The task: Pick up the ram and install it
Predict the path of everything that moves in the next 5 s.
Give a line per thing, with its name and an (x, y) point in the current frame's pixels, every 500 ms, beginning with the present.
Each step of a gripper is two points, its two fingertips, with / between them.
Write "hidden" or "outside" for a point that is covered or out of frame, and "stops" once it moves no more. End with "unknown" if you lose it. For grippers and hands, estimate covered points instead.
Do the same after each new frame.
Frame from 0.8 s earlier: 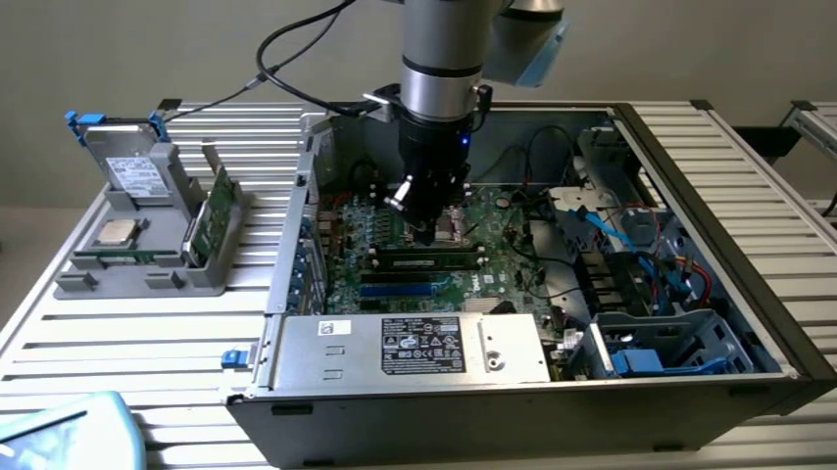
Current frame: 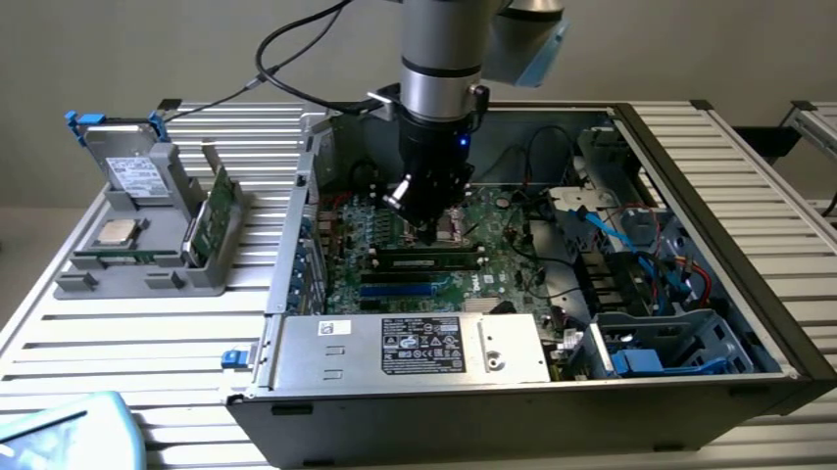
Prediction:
gripper: (425, 237)/(425, 237) (427, 237)/(427, 237) (428, 237)/(428, 237) (429, 237)/(429, 237) (430, 236)/(430, 236) (431, 235)/(431, 236) (432, 235)/(432, 235) (434, 233)/(433, 233) (434, 227)/(434, 227) stops

